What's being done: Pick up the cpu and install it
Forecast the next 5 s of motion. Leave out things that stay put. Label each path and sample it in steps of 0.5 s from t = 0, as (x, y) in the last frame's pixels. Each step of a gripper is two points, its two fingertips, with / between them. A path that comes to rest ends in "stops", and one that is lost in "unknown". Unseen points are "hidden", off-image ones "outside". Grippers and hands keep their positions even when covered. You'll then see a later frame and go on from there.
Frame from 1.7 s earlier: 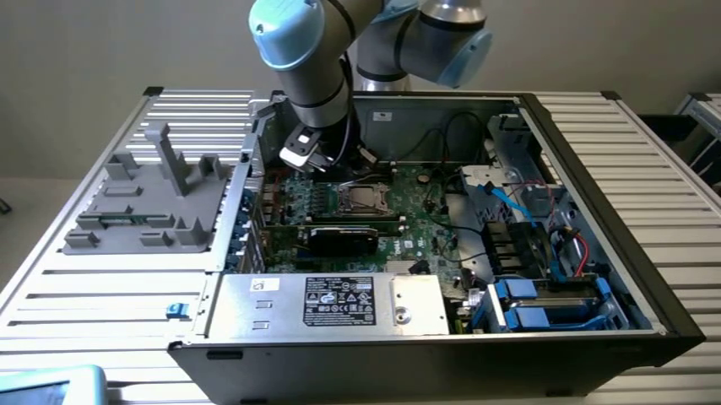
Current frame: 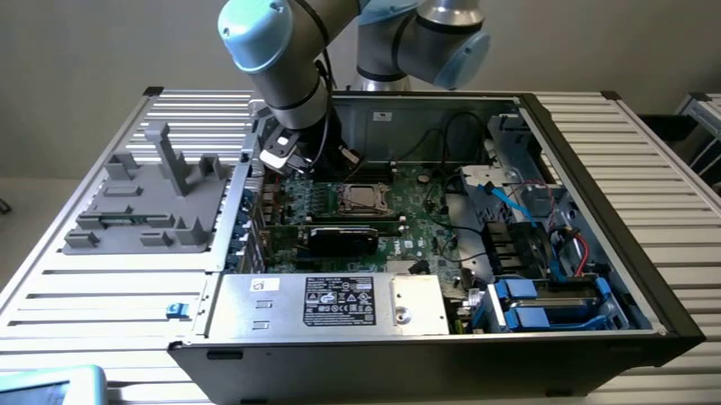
gripper: (342, 177)/(343, 177) (342, 177)/(343, 177) (344, 177)/(345, 177) (347, 177)/(348, 177) (349, 178)/(350, 178) (353, 178)/(353, 178) stops

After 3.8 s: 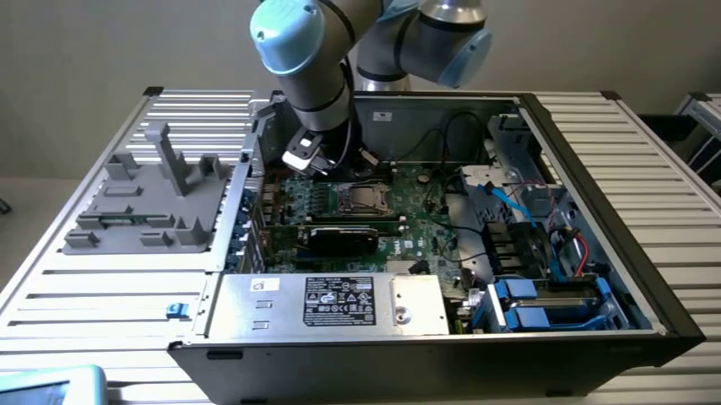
gripper: (358, 178)/(359, 179) (359, 179)/(360, 179) (357, 179)/(357, 179) (356, 177)/(356, 177) (355, 175)/(356, 176) (350, 176)/(350, 176) (341, 176)/(342, 176) stops

